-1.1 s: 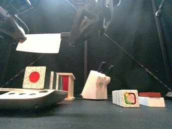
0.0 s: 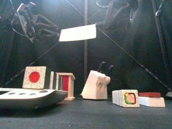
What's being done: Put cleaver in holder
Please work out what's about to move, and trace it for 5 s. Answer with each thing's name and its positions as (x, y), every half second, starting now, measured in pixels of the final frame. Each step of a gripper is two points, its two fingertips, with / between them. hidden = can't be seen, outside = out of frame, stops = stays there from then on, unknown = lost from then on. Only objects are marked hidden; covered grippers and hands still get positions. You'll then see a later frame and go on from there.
white-bladed cleaver with black handle: (81, 32) (95, 42) (103, 50) (105, 55) (105, 60) (105, 61) (105, 61) (105, 62) (104, 63) (103, 65) (101, 66)
left gripper: (58, 28)/(59, 35) (64, 35)/(64, 41) (62, 40)/(61, 46) (61, 42)/(60, 48) (60, 43)/(59, 49) (60, 44)/(59, 50) (60, 44)/(59, 50) stops
right gripper: (105, 31)/(108, 30) (111, 36)/(113, 35) (114, 41)/(117, 40) (114, 45)/(117, 45) (114, 50)/(118, 49) (114, 51)/(117, 51) (114, 51)/(117, 51) (113, 52)/(117, 51) (112, 52)/(116, 52) (110, 54)/(113, 53) (107, 55)/(111, 55)

